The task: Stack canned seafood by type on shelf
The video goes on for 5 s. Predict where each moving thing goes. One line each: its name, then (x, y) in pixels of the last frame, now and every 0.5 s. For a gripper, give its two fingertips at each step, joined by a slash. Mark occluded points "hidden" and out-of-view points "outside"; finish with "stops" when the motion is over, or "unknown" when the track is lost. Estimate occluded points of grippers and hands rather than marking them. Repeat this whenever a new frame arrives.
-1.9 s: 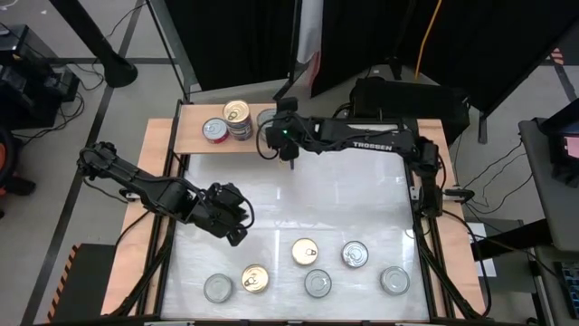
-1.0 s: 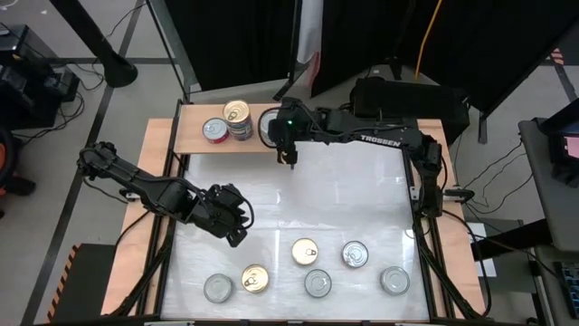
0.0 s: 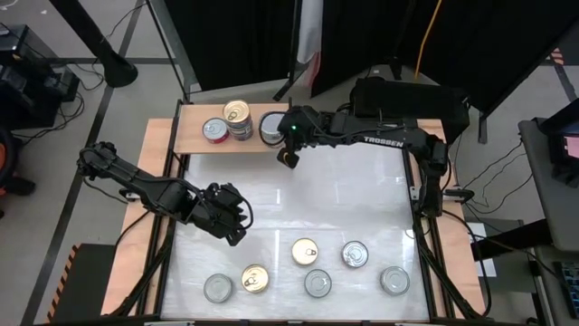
pink-labeled can: (355, 254) (355, 254) (355, 254) (355, 254) (355, 254) (355, 254) (355, 254) (355, 254) (356, 253) (364, 245) (358, 239)
robot's left gripper: (243, 211)/(246, 217) (243, 209)/(247, 215) (242, 211)/(246, 217) (223, 261)/(224, 269) (209, 295)/(209, 295) (222, 316)/(222, 316) (235, 306)/(236, 307) (243, 298)/(243, 299) (248, 293)/(248, 293) stops
robot's right gripper: (284, 139)/(284, 138) (282, 141)/(282, 141) (286, 135)/(287, 135) (320, 153)/(320, 153) (333, 201)/(333, 201) (358, 228)/(358, 228) (369, 260)/(369, 260) (368, 261)/(368, 261) (368, 261)/(368, 261) (373, 259)/(373, 259) (373, 246)/(373, 246)

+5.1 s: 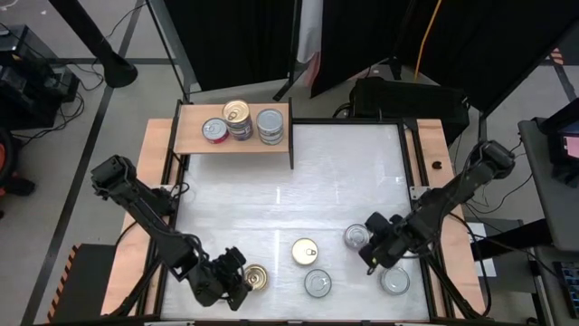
pink-labeled can: (356, 237) (356, 237) (356, 237) (358, 240) (366, 247) (377, 245) (381, 239) hidden hidden hidden (318, 234)
robot's left gripper: (251, 289)/(252, 289) (254, 285)/(254, 286) (254, 285)/(254, 285) (254, 285)/(254, 285) (252, 282)/(252, 283) (249, 287)/(249, 287) (255, 280)/(255, 280) (256, 275)/(257, 276) (255, 273)/(255, 274) (270, 268)/(271, 269) (272, 195)/(279, 214)
robot's right gripper: (371, 244)/(371, 244) (369, 250)/(369, 250) (368, 244)/(368, 244) (367, 245)/(367, 245) (378, 253)/(378, 253) (391, 263)/(391, 262) (386, 249)/(378, 229) (392, 238)/(379, 221) (388, 234)/(382, 227) (365, 243)/(361, 235) (316, 242)/(313, 232)

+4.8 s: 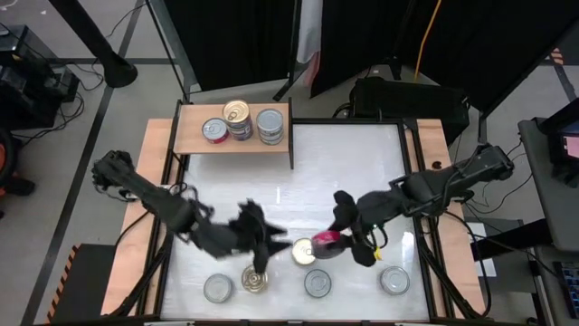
pink-labeled can: (327, 244) (305, 218) (299, 197) (299, 195) (253, 160) (180, 105) (171, 87) (187, 76) (198, 87) (204, 118) (212, 124)
robot's left gripper: (287, 232)/(292, 244) (261, 188)/(265, 210) (280, 197)/(289, 219) (289, 188)/(297, 202) (261, 169)/(265, 176) (155, 100)/(159, 98) (178, 95)/(182, 89) (182, 37)/(184, 31) (195, 105)/(201, 100) (200, 123)/(206, 119) (208, 129)/(214, 124)
robot's right gripper: (328, 247)/(326, 239) (302, 217)/(300, 209) (297, 193)/(295, 185) (297, 191)/(295, 183) (306, 169)/(303, 156) (325, 132)/(330, 117) (330, 107)/(337, 98) (332, 102)/(340, 94) (342, 113)/(351, 103) (349, 105)/(358, 95) (349, 103)/(359, 94)

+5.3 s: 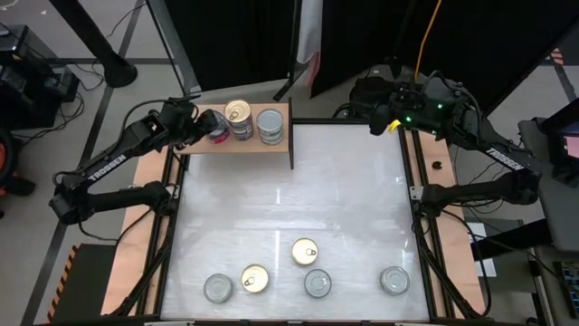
robot's left gripper: (208, 131)/(217, 125) (206, 140)/(218, 134) (209, 147)/(221, 141) (212, 150)/(221, 149) (214, 146)/(218, 146) (214, 145)/(218, 144) (222, 162)/(222, 163) (243, 210)/(242, 214) (265, 236)/(265, 240) (270, 241)/(270, 245) (272, 242)/(273, 246)
robot's right gripper: (349, 104)/(359, 94) (349, 107)/(359, 98) (349, 107)/(359, 98) (348, 108)/(357, 100) (348, 108)/(358, 100) (352, 120)/(359, 113) (375, 182)/(381, 177) (354, 240)/(354, 239) (337, 287)/(337, 287) (332, 288)/(332, 288) (331, 286)/(331, 286)

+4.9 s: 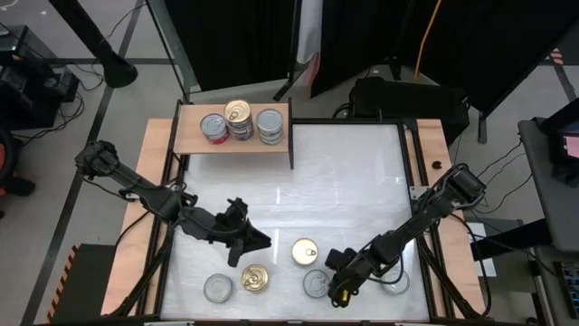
teal-labeled can: (317, 283) (328, 284) (338, 285) (328, 279) (321, 272) (319, 263) (318, 254) (309, 225) (302, 209) stops
robot's left gripper: (271, 241)/(271, 246) (281, 257)/(281, 261) (287, 273)/(287, 277) (287, 269)/(287, 273) (287, 267)/(288, 272) (280, 262)/(283, 272) (288, 223)/(292, 241) (276, 175)/(283, 201) (278, 194)/(281, 218) (292, 200)/(293, 222) (292, 204)/(293, 214)
robot's right gripper: (331, 286)/(331, 286) (340, 279)/(340, 279) (361, 268)/(362, 267) (338, 296)/(343, 273) (318, 286)/(323, 263) (325, 280)/(326, 273) (326, 279)/(326, 270) (312, 224)/(313, 215) (308, 214)/(309, 205) stops

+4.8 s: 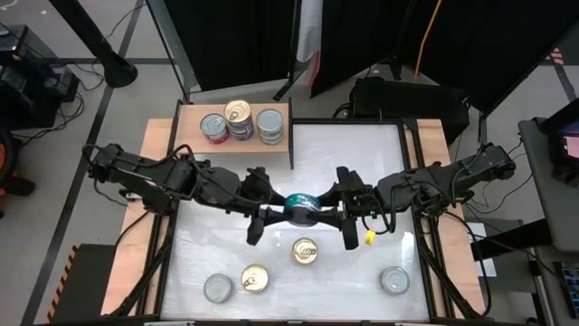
teal-labeled can: (302, 209) (292, 204) (238, 174) (215, 143) (192, 91) (188, 96) (189, 114) (191, 130) (194, 131) stops
robot's left gripper: (292, 206)/(292, 218) (287, 201)/(288, 212) (226, 174)/(231, 181) (206, 146)/(213, 152) (178, 84)/(186, 92) (170, 102)/(176, 111) (169, 125)/(174, 134) (172, 130)/(176, 139) (178, 123)/(182, 132) (177, 126)/(184, 140) (172, 125)/(181, 143)
robot's right gripper: (307, 213)/(308, 204) (313, 214)/(314, 198) (346, 199)/(349, 179) (349, 194)/(355, 174) (358, 183)/(367, 165) (361, 177)/(372, 160) stops

